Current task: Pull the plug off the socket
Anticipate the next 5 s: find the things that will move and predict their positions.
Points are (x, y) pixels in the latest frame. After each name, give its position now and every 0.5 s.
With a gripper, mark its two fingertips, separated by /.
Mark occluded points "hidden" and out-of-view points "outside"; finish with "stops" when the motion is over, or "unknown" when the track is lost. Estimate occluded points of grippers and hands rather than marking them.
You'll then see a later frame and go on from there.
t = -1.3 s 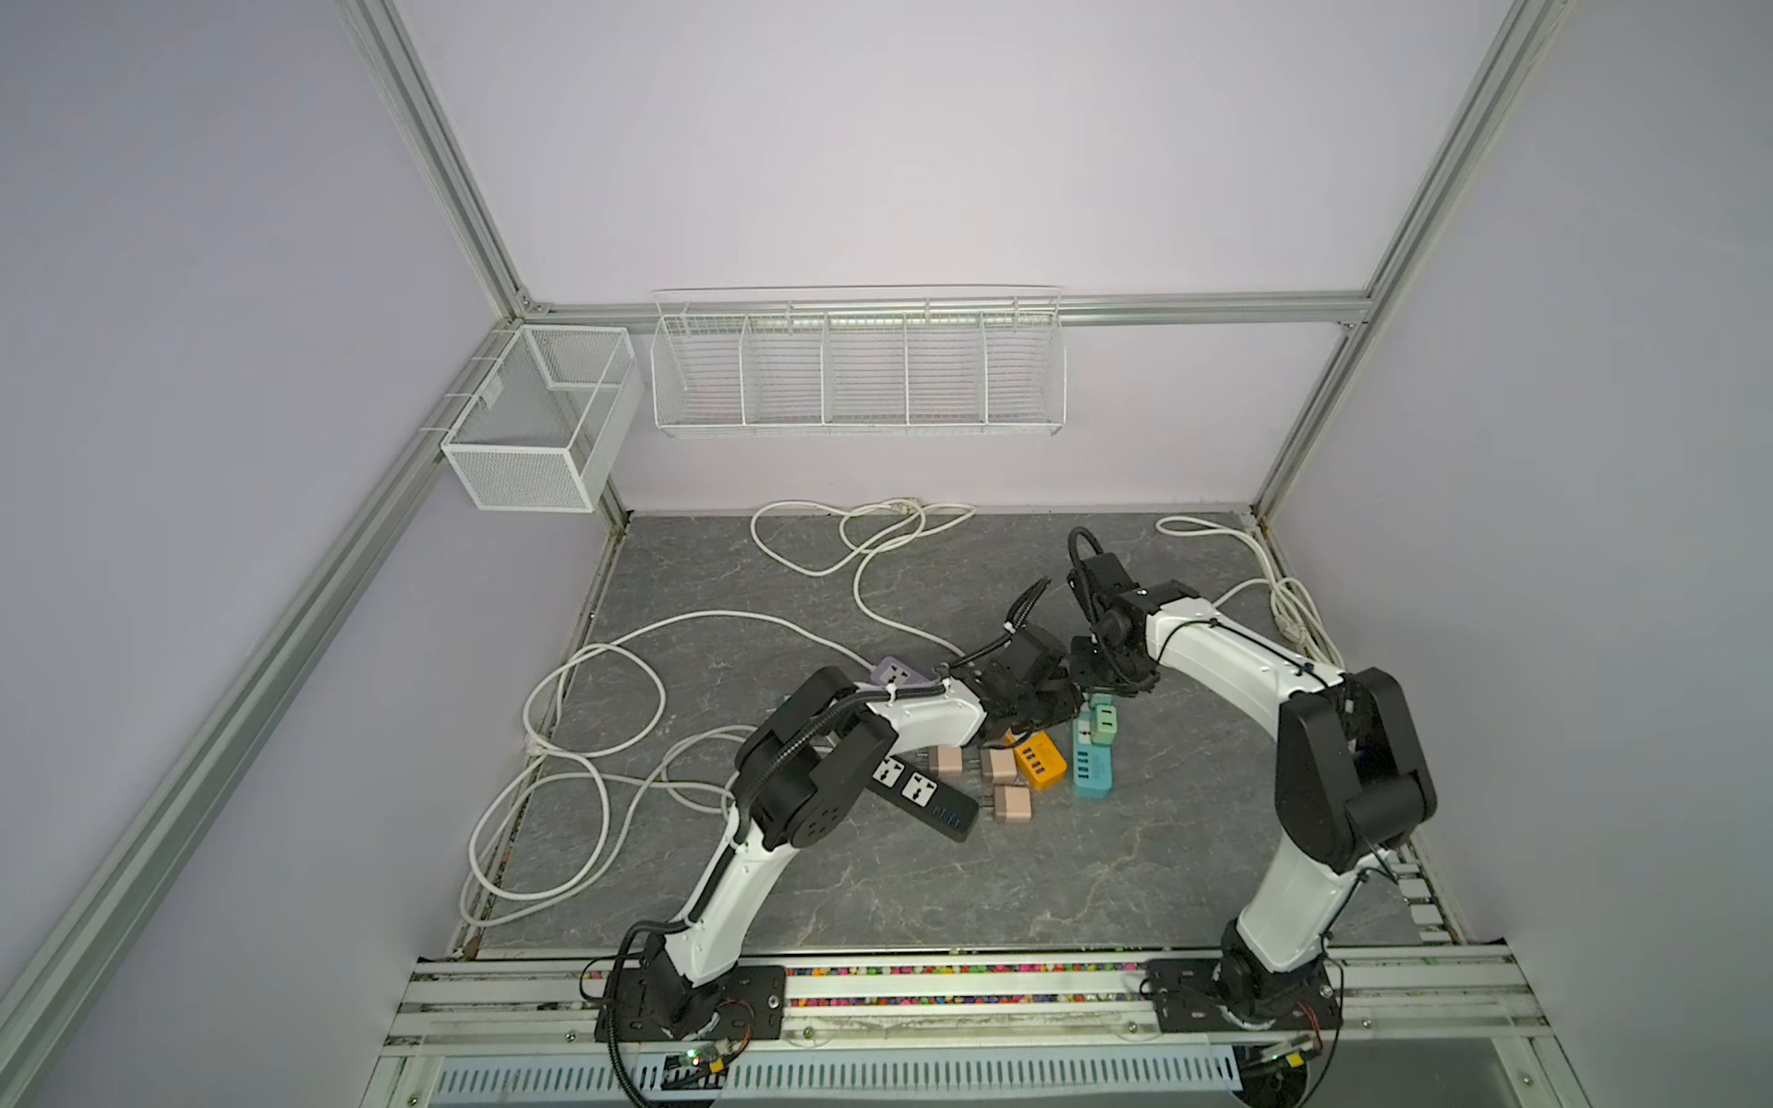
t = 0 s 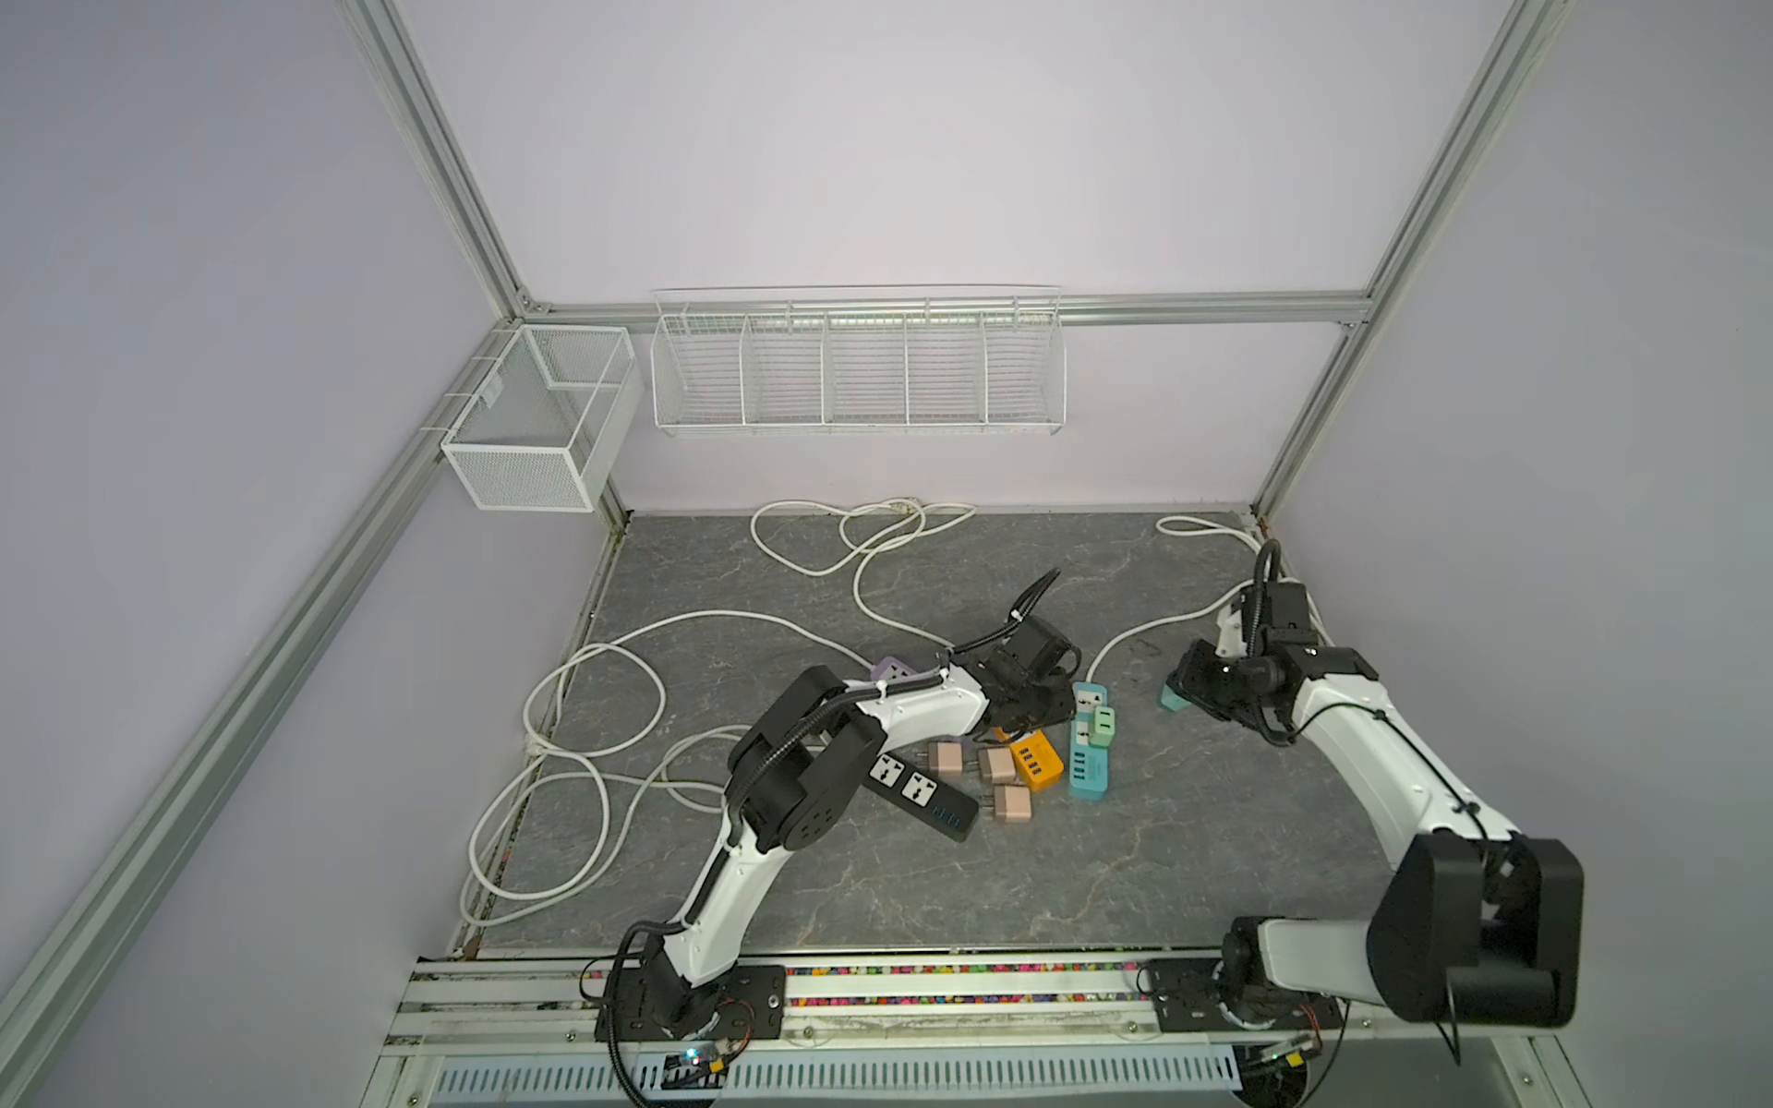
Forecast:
teal plug: (1175, 695) (1159, 721) (1152, 729) (1151, 733) (1152, 734) (1152, 734) hidden hidden (1152, 734) stops
right gripper: (1169, 684)/(1183, 704) (1155, 707)/(1169, 729) (1150, 715)/(1164, 737) (1148, 717)/(1162, 741) (1157, 704)/(1173, 728) (1144, 711)/(1161, 733) (1116, 710)/(1122, 737) (1104, 709)/(1107, 734) (1094, 709)/(1100, 731) stops

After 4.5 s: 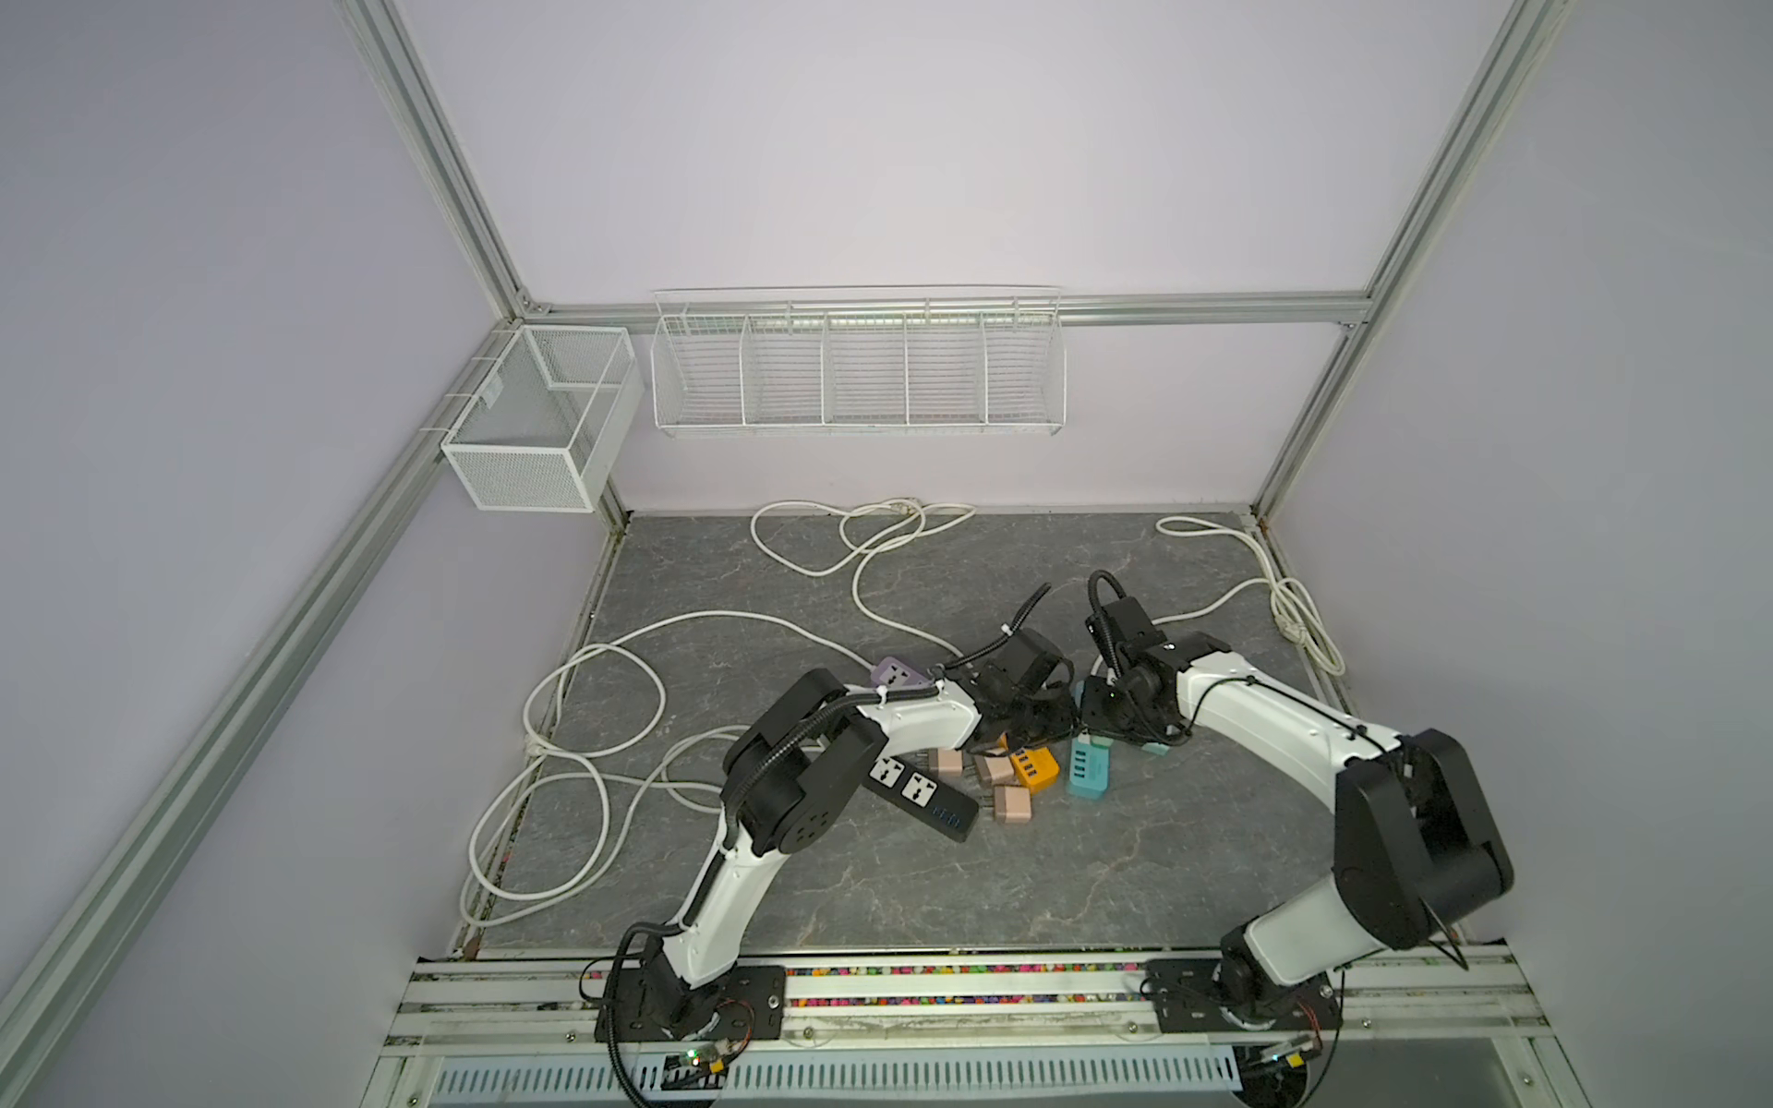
green plug: hidden hidden hidden hidden hidden hidden (1144, 748) (1136, 762) (1127, 767) (1132, 779) (1134, 783)
left gripper: (1080, 729)/(1083, 717) (1079, 729)/(1081, 717) (1078, 729)/(1080, 717) (1075, 731)/(1078, 719) (1071, 735)/(1073, 722) (1074, 737)/(1077, 723) (1066, 729)/(1070, 713) (1033, 720)/(1039, 701) (1017, 734)/(1022, 712) (1001, 739)/(1008, 719) (862, 705)/(871, 688)
right gripper: (1089, 709)/(1094, 731) (1085, 707)/(1091, 730) (1083, 706)/(1089, 729) (1083, 706)/(1089, 729) (1083, 706)/(1089, 729) (1105, 696)/(1110, 719) (1131, 716)/(1140, 740) (1130, 751)/(1144, 773) (1122, 756)/(1136, 778) (1124, 763)/(1145, 788) (1159, 730)/(1172, 752)

